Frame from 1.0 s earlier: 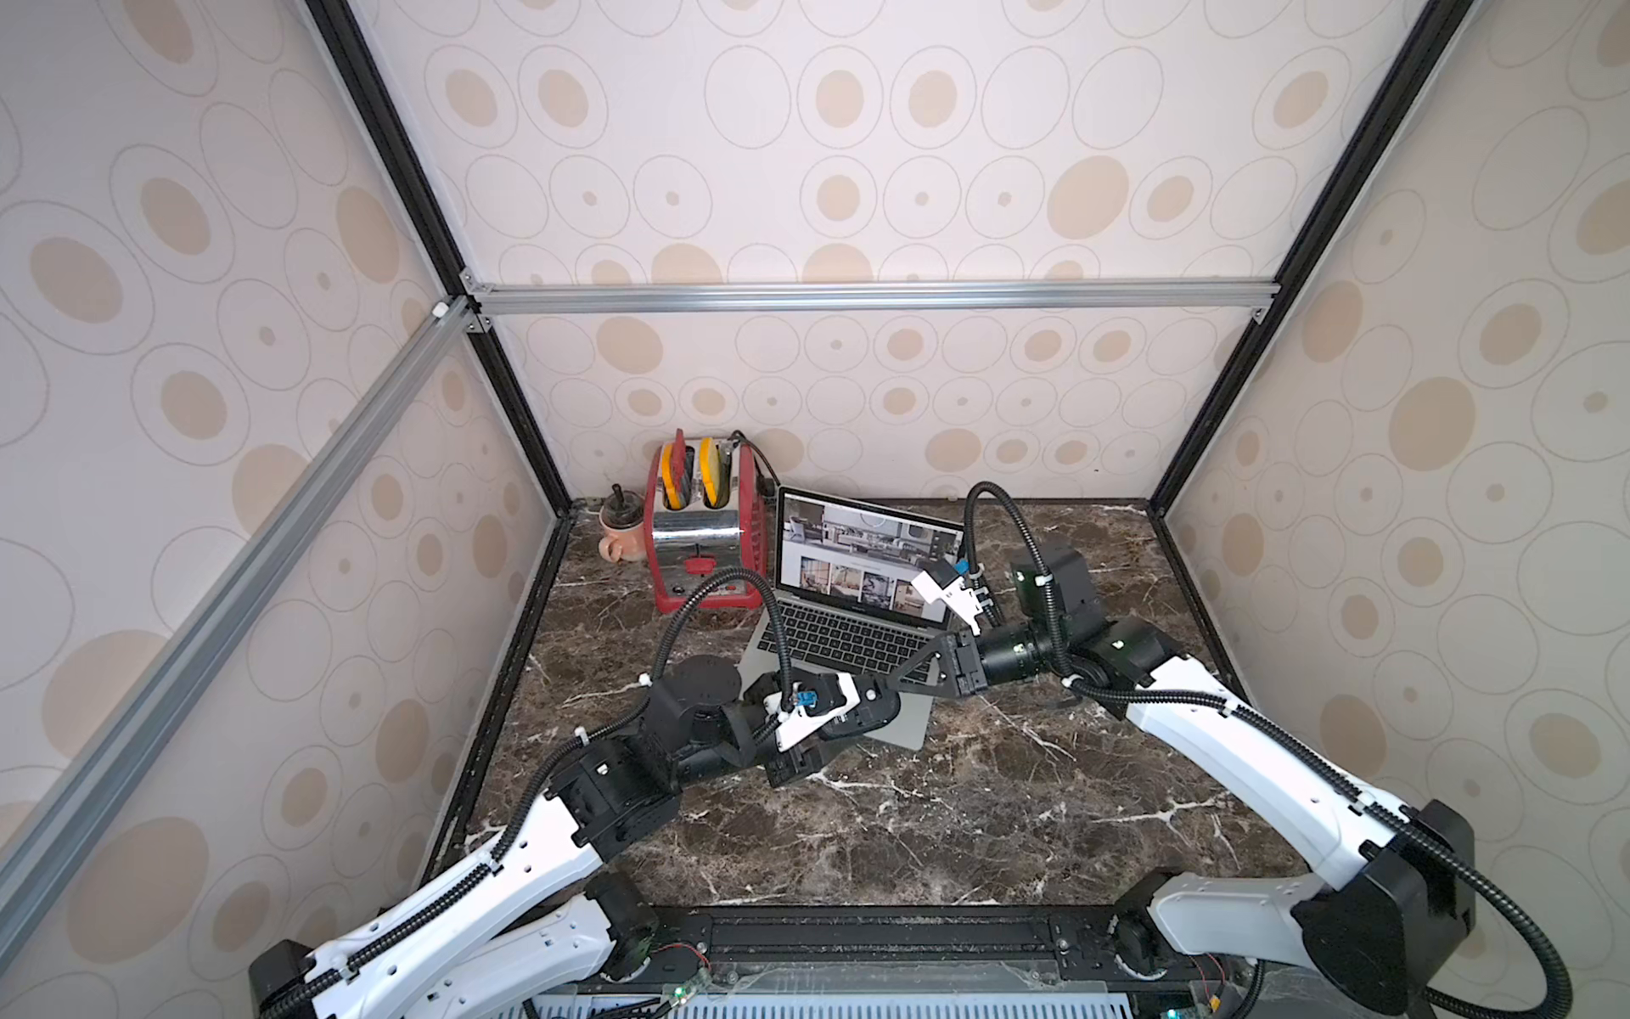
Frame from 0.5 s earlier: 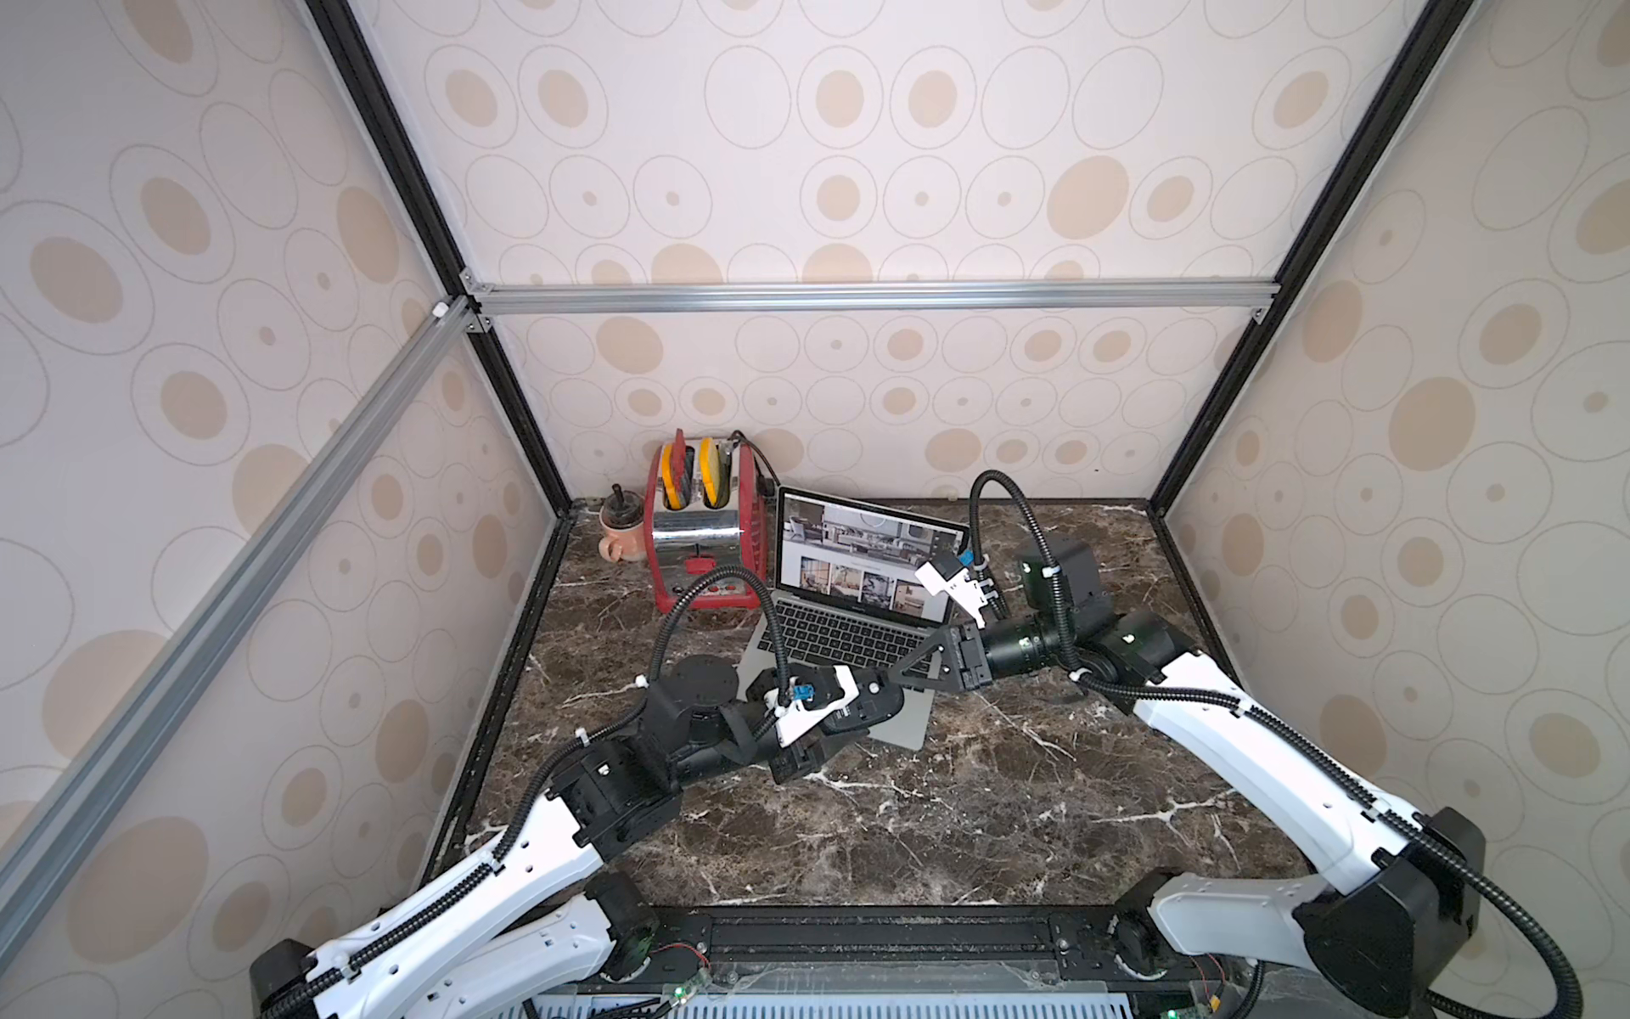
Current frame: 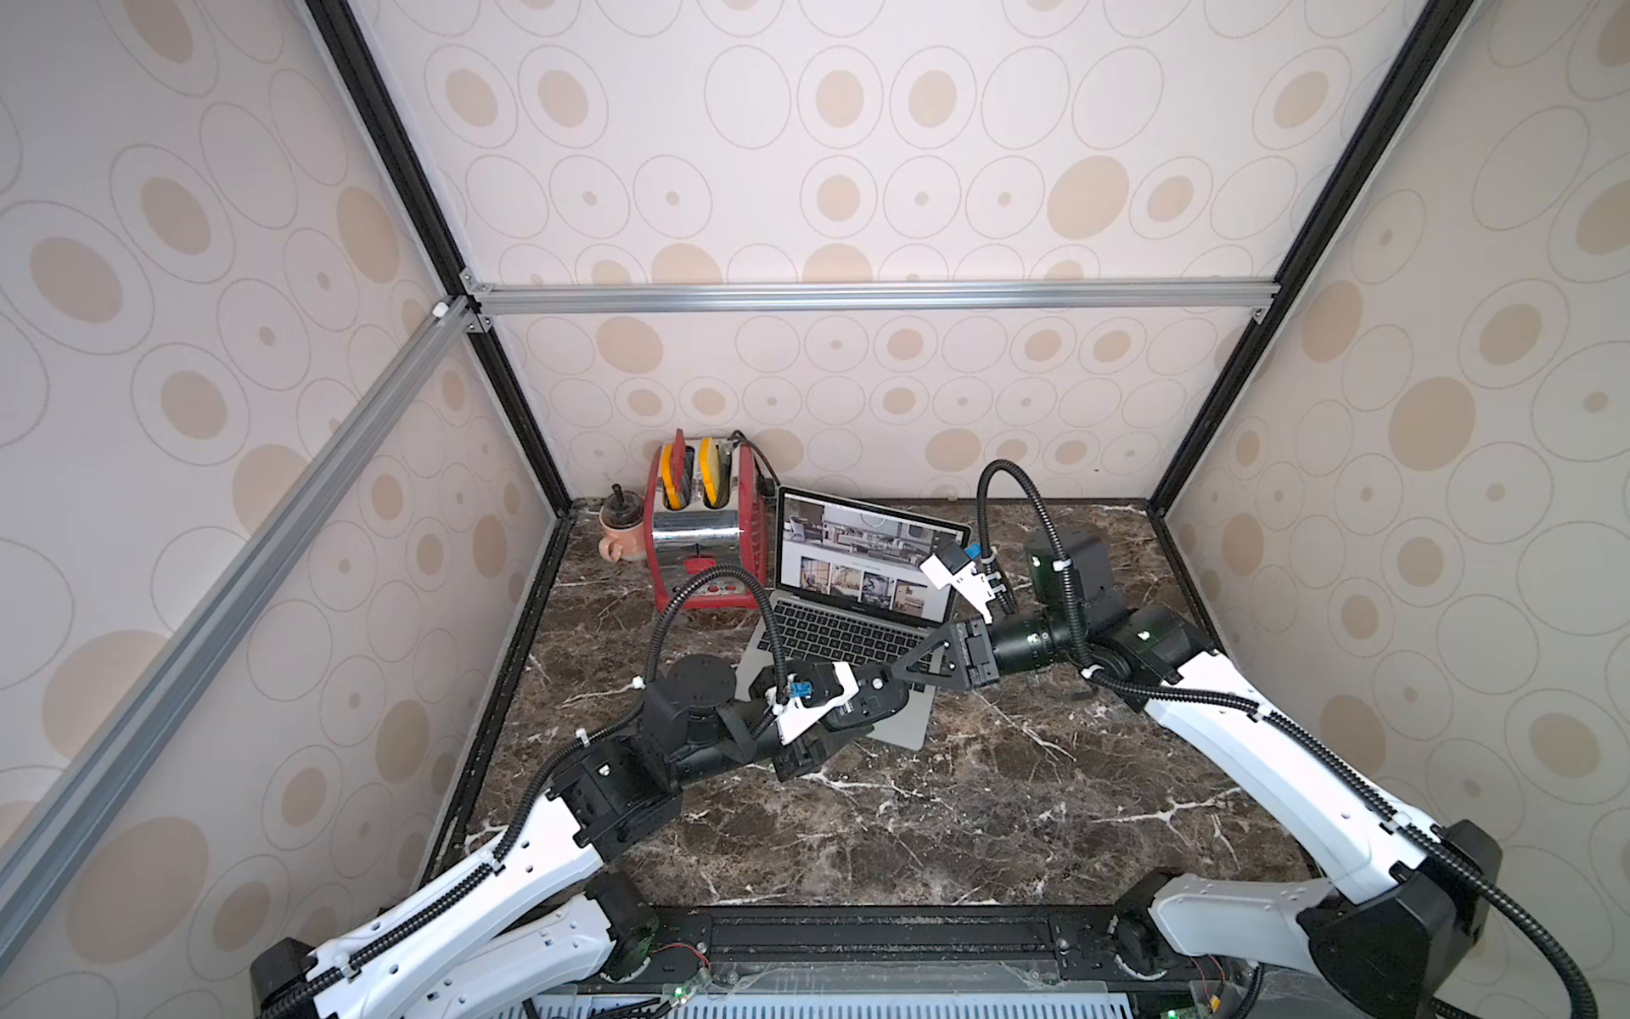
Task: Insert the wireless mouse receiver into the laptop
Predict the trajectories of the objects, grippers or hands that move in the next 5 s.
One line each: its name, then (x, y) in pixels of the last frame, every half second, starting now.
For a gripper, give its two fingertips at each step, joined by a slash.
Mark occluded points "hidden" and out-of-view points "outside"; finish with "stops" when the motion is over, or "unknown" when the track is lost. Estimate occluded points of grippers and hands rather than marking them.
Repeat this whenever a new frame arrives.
robot's right gripper: (892, 669)/(899, 674) (895, 662)/(907, 665) (911, 659)/(921, 660) (887, 659)/(902, 669) (876, 665)/(885, 674) (867, 678)/(874, 686) (868, 681)/(873, 686) (867, 683)/(872, 687) (859, 686)/(866, 688) (844, 695)/(853, 693) (832, 716)/(845, 710)

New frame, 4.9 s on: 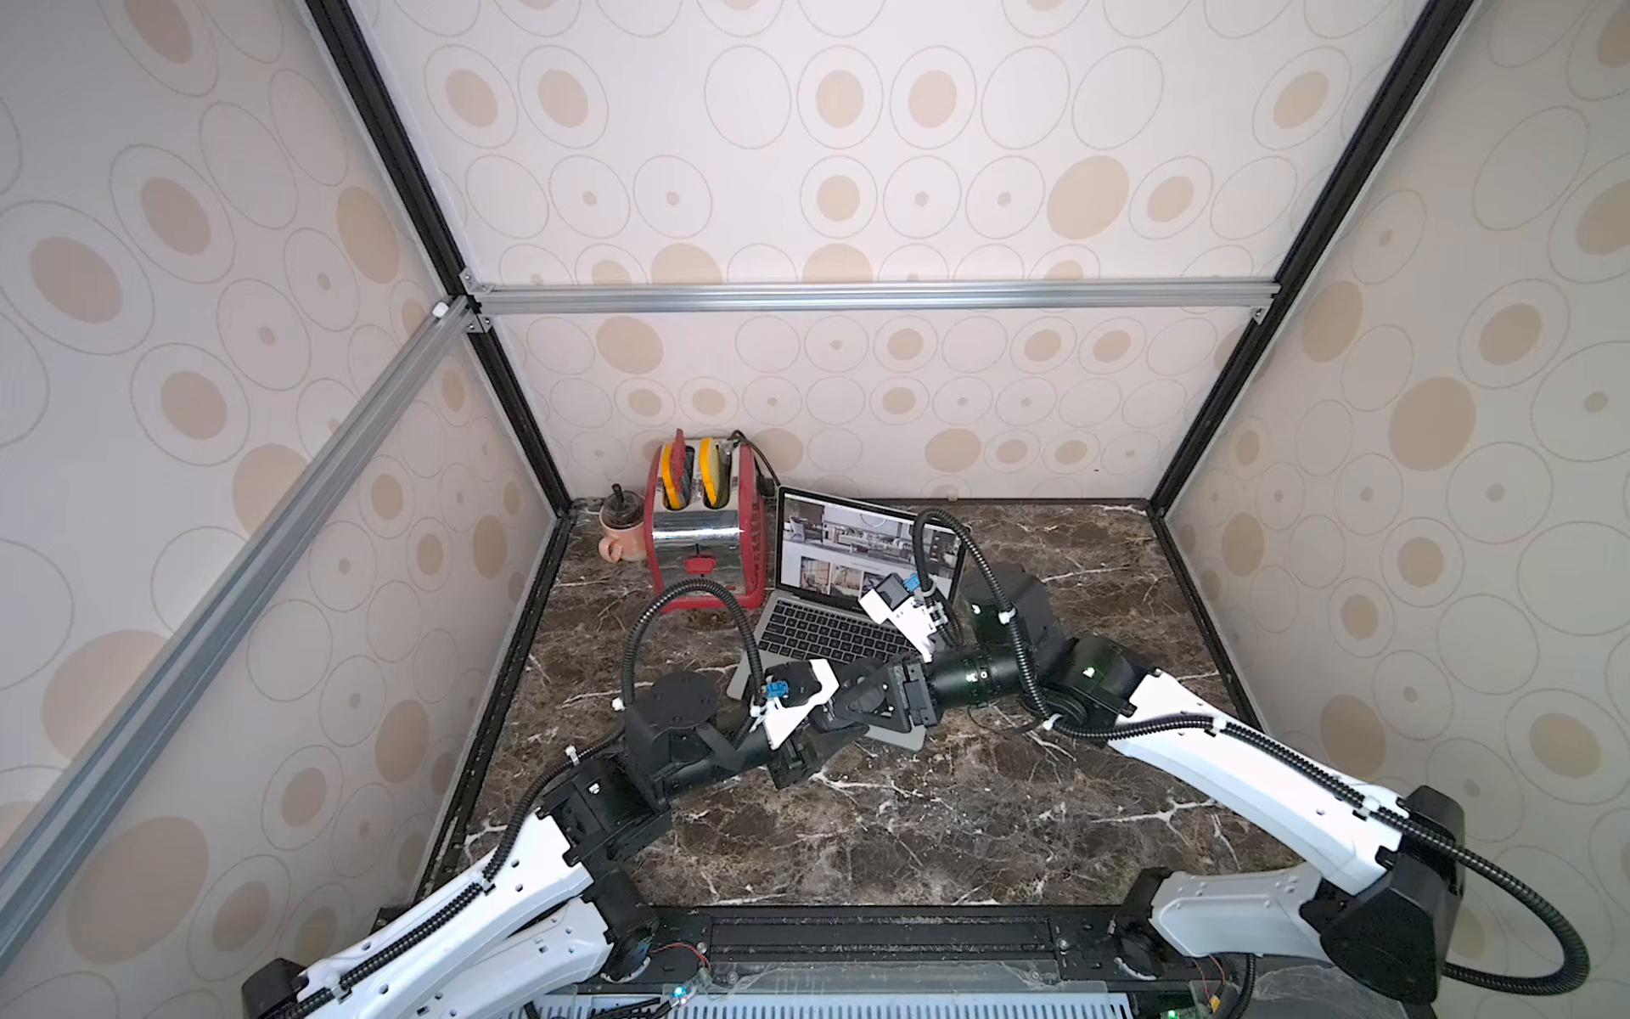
black wireless mouse: (853, 693) (848, 693) (855, 696) (874, 698) (914, 696) (986, 720) (982, 815) (965, 843) hidden hidden (950, 805)
robot's left gripper: (842, 683)/(863, 727) (842, 678)/(863, 724) (843, 676)/(865, 721) (846, 678)/(867, 723) (843, 674)/(868, 725) (775, 661)/(831, 714) (719, 664)/(786, 703) (707, 672)/(775, 709) (713, 663)/(781, 699) (663, 663)/(728, 679) (643, 660)/(696, 666)
robot's right gripper: (835, 708)/(847, 704) (855, 719)/(872, 707) (879, 678)/(891, 683) (854, 675)/(861, 684) (853, 684)/(859, 689) (1001, 710)/(1022, 709) (962, 756)/(977, 744) (947, 785)/(962, 772) (907, 826)/(943, 795) (918, 728)/(981, 697) (1048, 641)/(1113, 635)

